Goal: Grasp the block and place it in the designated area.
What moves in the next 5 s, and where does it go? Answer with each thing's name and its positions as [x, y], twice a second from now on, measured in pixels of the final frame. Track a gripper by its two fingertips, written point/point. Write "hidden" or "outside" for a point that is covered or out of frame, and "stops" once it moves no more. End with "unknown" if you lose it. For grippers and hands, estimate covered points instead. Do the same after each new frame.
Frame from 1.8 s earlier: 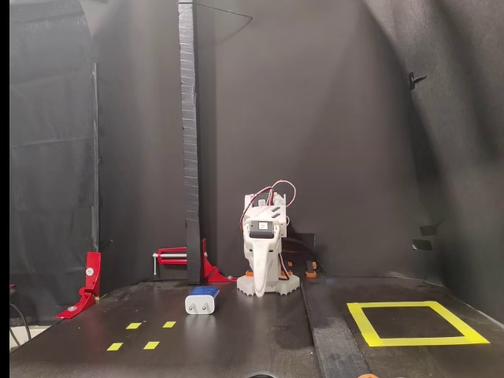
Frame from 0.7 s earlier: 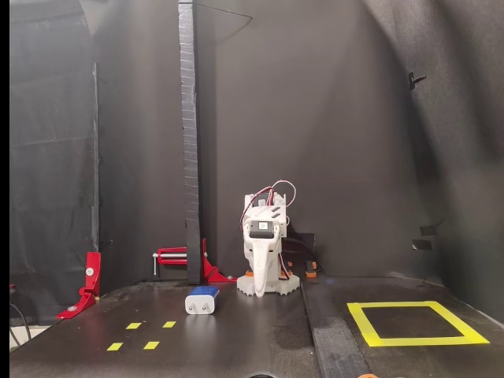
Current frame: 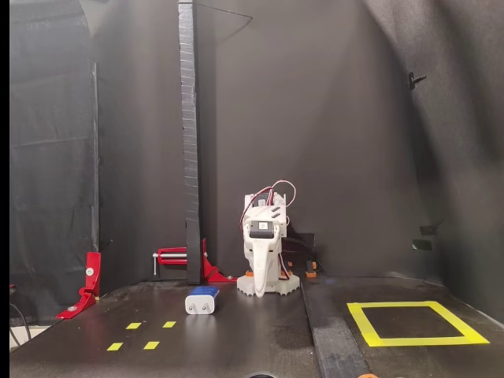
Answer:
gripper: [261, 298]/[261, 298] [258, 269]/[258, 269] [256, 204]/[256, 204] [254, 189]/[254, 189] [192, 197]/[192, 197] [150, 202]/[150, 202] [150, 206]/[150, 206] [169, 218]/[169, 218] [176, 236]/[176, 236] [194, 242]/[194, 242] [198, 242]/[198, 242]

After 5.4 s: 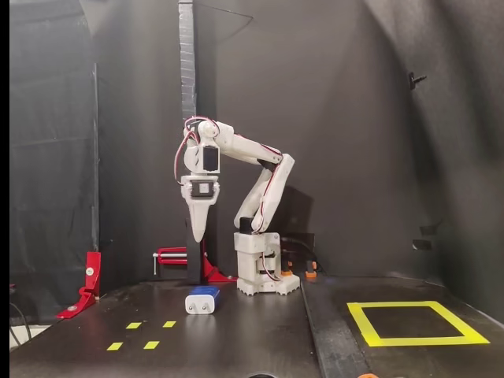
gripper: [197, 241]/[197, 241] [195, 243]/[195, 243] [197, 243]/[199, 244] [194, 244]/[232, 245] [191, 244]/[239, 245] [190, 267]/[236, 269] [183, 282]/[229, 287] [181, 296]/[227, 301] [184, 305]/[231, 310] [183, 309]/[230, 315] [186, 313]/[213, 317]

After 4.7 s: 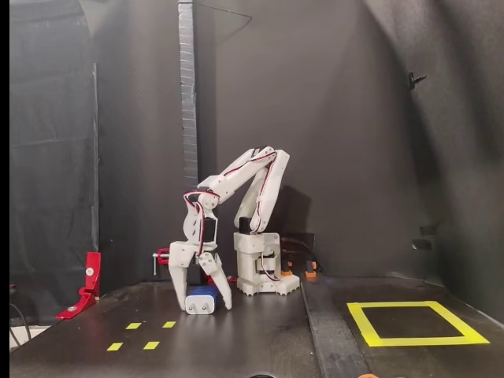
blue and white charger block: [202, 300] [196, 300] [199, 290] [201, 279] [198, 250] [196, 244] [209, 251] [241, 262] [302, 271] [357, 268] [376, 260]
gripper: [185, 311]/[224, 316] [187, 314]/[214, 317] [185, 312]/[213, 315] [187, 290]/[215, 291] [184, 256]/[212, 256] [182, 253]/[210, 253] [190, 260]/[220, 261] [224, 274]/[256, 275] [287, 284]/[321, 283] [342, 279]/[376, 277] [362, 272]/[394, 269]

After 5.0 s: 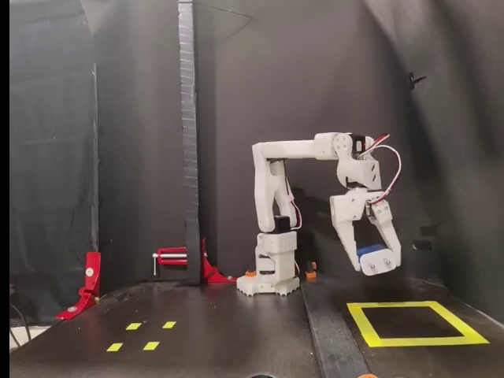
blue and white charger block: [376, 260] [384, 280] [391, 301] [395, 308] stops
gripper: [362, 272]/[394, 269] [369, 287]/[401, 285] [378, 314]/[410, 313] [379, 321]/[411, 321] [377, 320]/[418, 320] [375, 315]/[432, 316] [371, 295]/[428, 294] [363, 257]/[421, 254] [361, 254]/[418, 251] [360, 254]/[362, 254] [359, 253]/[359, 253]

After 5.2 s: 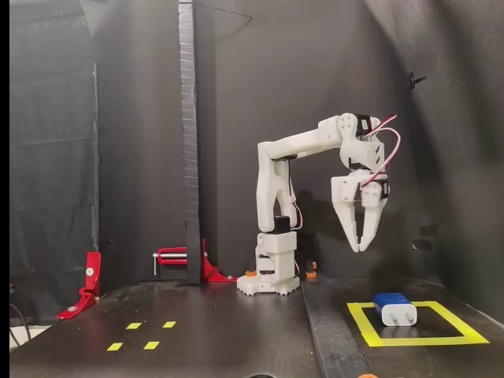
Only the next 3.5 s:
gripper: [359, 252]/[359, 252] [346, 252]/[346, 252] [282, 259]/[282, 259] [248, 247]/[248, 247] [239, 237]/[239, 237] [251, 241]/[251, 241] [256, 278]/[256, 278] [259, 297]/[259, 297]

